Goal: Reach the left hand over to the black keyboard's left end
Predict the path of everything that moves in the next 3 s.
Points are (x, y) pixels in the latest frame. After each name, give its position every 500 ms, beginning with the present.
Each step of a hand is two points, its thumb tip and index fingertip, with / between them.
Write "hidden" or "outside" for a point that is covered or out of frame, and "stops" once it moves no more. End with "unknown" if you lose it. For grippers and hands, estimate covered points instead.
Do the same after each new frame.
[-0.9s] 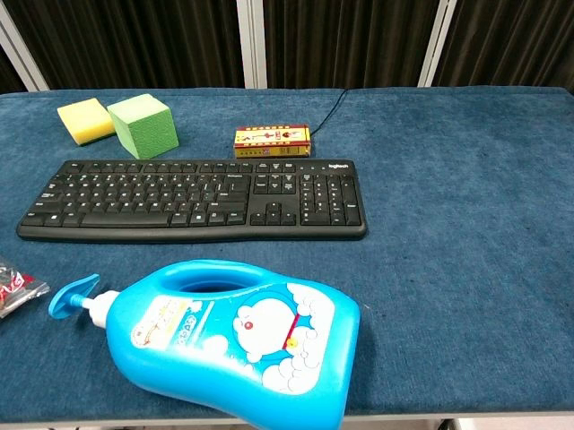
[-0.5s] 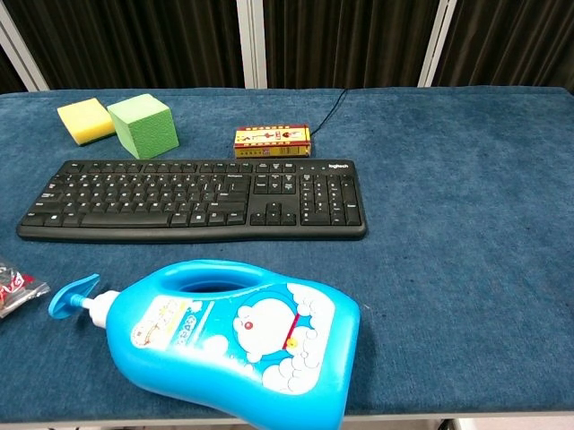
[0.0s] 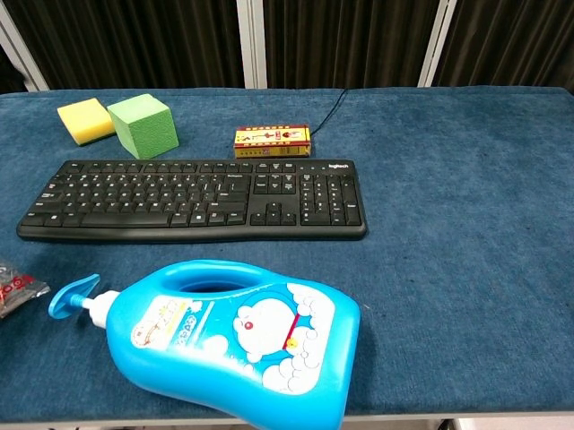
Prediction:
silver and black robot hand: outside (132, 168)/(177, 155) (135, 192)/(176, 180) (142, 206)/(181, 194) outside outside outside

